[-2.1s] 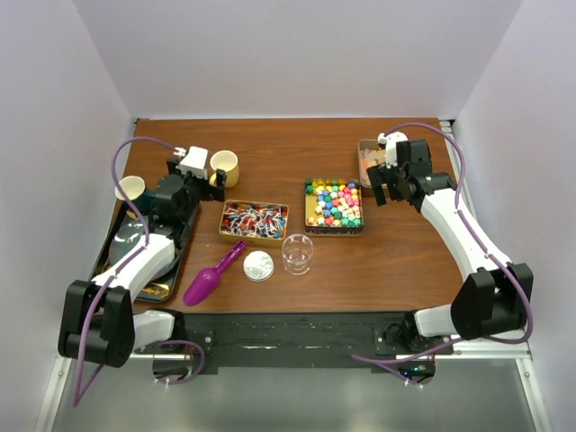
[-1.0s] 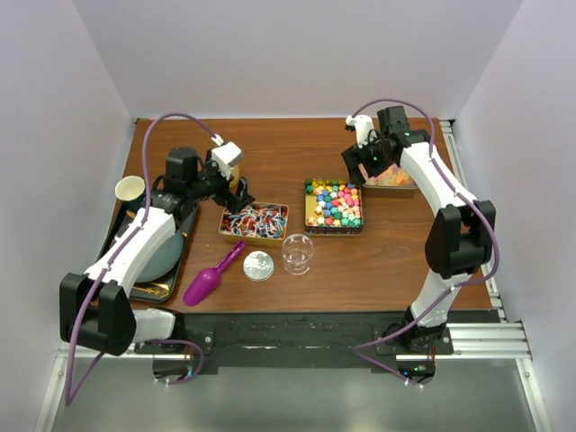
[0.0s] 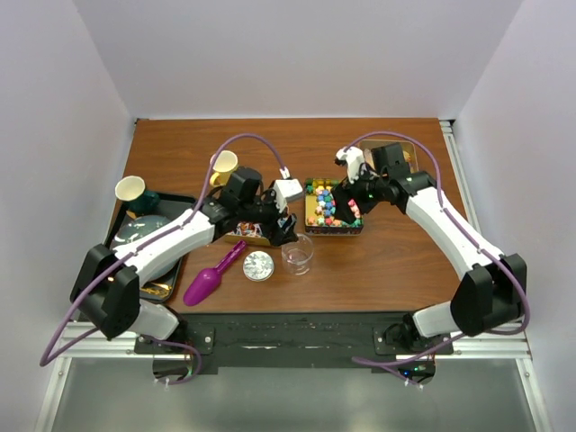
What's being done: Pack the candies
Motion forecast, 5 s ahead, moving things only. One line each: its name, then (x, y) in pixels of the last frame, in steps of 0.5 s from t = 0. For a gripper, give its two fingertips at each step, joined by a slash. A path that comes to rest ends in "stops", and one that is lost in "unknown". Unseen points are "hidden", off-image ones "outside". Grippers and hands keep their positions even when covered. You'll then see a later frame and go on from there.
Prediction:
purple plastic scoop: (212, 275) (212, 275) (212, 275) (212, 275) (213, 275) (213, 273) (220, 261) (239, 239) (260, 233) (263, 233) (268, 222)
round silver lid: (258, 266) (258, 266) (258, 266) (258, 266) (258, 266) (258, 266) (266, 275) (271, 282) stops
robot's left gripper: (287, 216)/(298, 238) (295, 231)/(305, 252) (296, 235)/(306, 258) (232, 210)/(244, 236) (192, 264)/(203, 293) (191, 269)/(200, 293) (202, 273)/(206, 290) (224, 233)/(227, 251) (251, 235)/(251, 248) (253, 239)/(253, 251) (241, 211)/(249, 232)
robot's right gripper: (336, 216)/(353, 199) (342, 220)/(361, 203) (343, 224)/(363, 206) (346, 220)/(367, 202) (338, 202)/(358, 186) (334, 202)/(352, 185) (334, 202)/(352, 185) (310, 207)/(317, 178) (299, 223)/(291, 195) (289, 222)/(283, 211) (301, 209)/(298, 202)

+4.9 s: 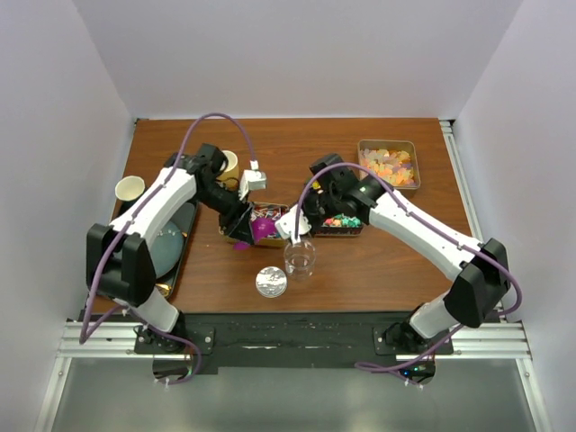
purple plastic scoop: (266, 227) (274, 208) (281, 191) (285, 195) (280, 203) (271, 212) stops
robot's left gripper: (252, 229)/(255, 242) (229, 177)/(242, 200) (246, 179)/(255, 193) (261, 189)/(263, 193) (264, 190)/(264, 190) (259, 194)/(262, 198) (251, 203)/(253, 208) (256, 201)/(257, 203) (261, 213)/(262, 215) (259, 207)/(262, 214) (236, 190)/(247, 199)
robot's right gripper: (294, 218)/(290, 212) (317, 197)/(318, 191) (309, 203)/(311, 198) (310, 204)/(312, 199) (314, 199)/(318, 183) (313, 201)/(315, 182) (308, 199)/(312, 181) (309, 200)/(313, 184) (308, 202)/(312, 185) (297, 200)/(298, 185) (291, 217)/(288, 204)

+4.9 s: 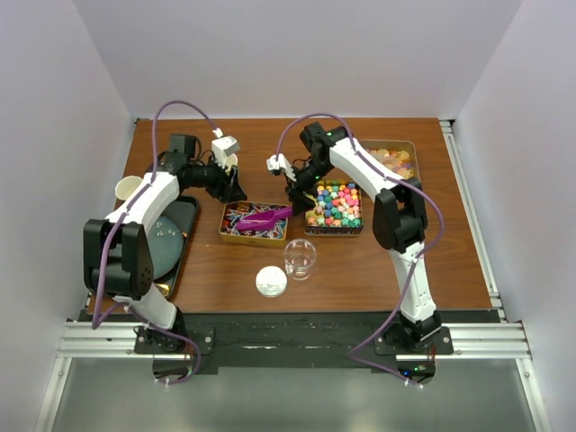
purple plastic scoop: (271, 217) (271, 217) (270, 218) (269, 219) (268, 219) (278, 196) (287, 194) (296, 203) (299, 203) (299, 205) (294, 211)
gold tin of lollipops: (254, 222) (254, 222) (254, 222) (253, 223) (252, 223) (252, 223) (261, 224) (269, 224) (270, 224) (272, 223) (274, 223)
robot's left gripper: (236, 188)/(247, 198) (232, 190)/(244, 198) (229, 189)/(240, 197) (224, 194)/(237, 202) (212, 197)/(226, 203) (205, 206)/(205, 206) (223, 226)/(223, 226) (235, 228)/(235, 228) (235, 234)/(235, 234) (240, 243)/(240, 243) (244, 243)/(244, 243)
robot's right gripper: (292, 215)/(289, 202) (290, 219)/(287, 209) (292, 227)/(290, 218) (289, 221)/(288, 212) (287, 222)/(287, 216) (295, 190)/(294, 183) (307, 182)/(304, 175) (320, 192)/(317, 186) (327, 186)/(324, 180) (322, 189)/(319, 183) (316, 196)/(313, 190)

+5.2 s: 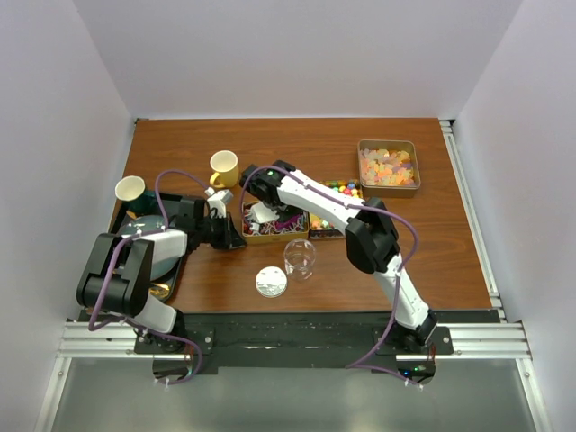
purple plastic scoop: (292, 214) (284, 216) (283, 217) (283, 220) (283, 225) (283, 228) (285, 227) (288, 225) (290, 214) (291, 192) (314, 211)
small red lollipop: hidden hidden hidden hidden hidden hidden hidden hidden hidden (263, 193) (268, 173)
robot's left gripper: (245, 243)/(245, 243) (246, 241)/(246, 241) (244, 239)/(244, 239) (235, 222)/(237, 222) (234, 223)/(237, 223) (233, 224)/(236, 224) (232, 226)/(235, 227) (227, 219)/(231, 220) (226, 211)/(231, 212) (223, 207)/(228, 209) (218, 201)/(226, 205)
robot's right gripper: (313, 203)/(310, 197) (298, 211)/(295, 206) (304, 216)/(302, 211) (301, 220)/(299, 215) (300, 232)/(298, 224) (296, 233)/(295, 228) (296, 233)/(296, 228) (298, 232)/(298, 227) (299, 227)/(299, 222) (299, 204)/(300, 199) (325, 214)/(324, 207)

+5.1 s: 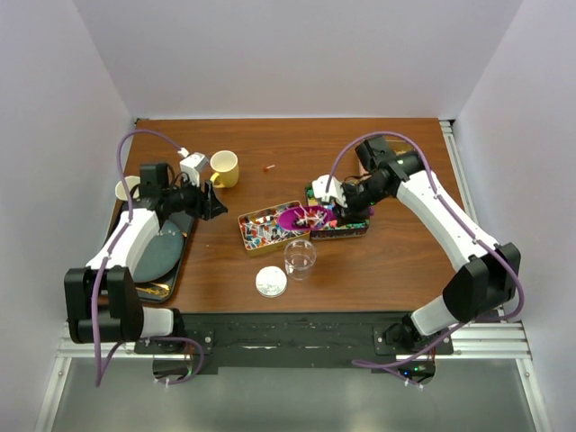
purple plastic scoop: (320, 216) (341, 233) (331, 234) (329, 236) (320, 222) (311, 207) (303, 197) (292, 199) (283, 215) (282, 224) (287, 228)
small red lollipop: (269, 167) (266, 156) (268, 151) stops
robot's left gripper: (215, 204)/(227, 209) (211, 206)/(221, 211) (210, 214)/(220, 218) (209, 213)/(219, 217) (214, 225)/(215, 225) (221, 243)/(221, 243) (237, 255)/(237, 255) (245, 255)/(245, 255) (251, 249)/(251, 249) (252, 250)/(252, 250) (239, 238)/(243, 238)
robot's right gripper: (337, 224)/(335, 217) (363, 234)/(360, 228) (355, 224)/(351, 217) (354, 221)/(349, 215) (342, 195)/(338, 188) (334, 189)/(330, 184) (324, 183)/(318, 179) (312, 184)/(306, 180) (306, 209)/(303, 204) (303, 224)/(301, 218) (306, 233)/(304, 228)

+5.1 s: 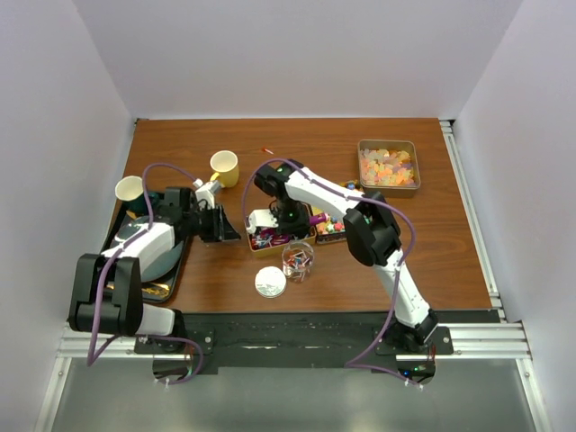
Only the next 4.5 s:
purple plastic scoop: (288, 229) (288, 231) (289, 225) (304, 224) (320, 222) (333, 222) (333, 227) (332, 232) (329, 227) (330, 203)
gold tin of lollipops: (281, 231) (280, 232) (280, 232) (280, 232) (280, 232) (280, 232) (280, 232) (280, 232) (280, 232) (260, 231)
robot's left gripper: (235, 237)/(239, 237) (230, 227)/(235, 227) (225, 223)/(229, 223) (220, 221)/(228, 220) (218, 212)/(227, 211) (218, 210)/(227, 209) (218, 210)/(227, 209) (221, 211)/(230, 210) (234, 224)/(245, 222) (235, 230)/(243, 231)
robot's right gripper: (306, 233)/(304, 228) (304, 237)/(302, 232) (306, 232)/(305, 227) (316, 223)/(315, 217) (348, 229)/(346, 222) (358, 213)/(354, 207) (354, 214)/(350, 208) (357, 214)/(353, 208) (362, 209)/(358, 202) (368, 199)/(368, 191)

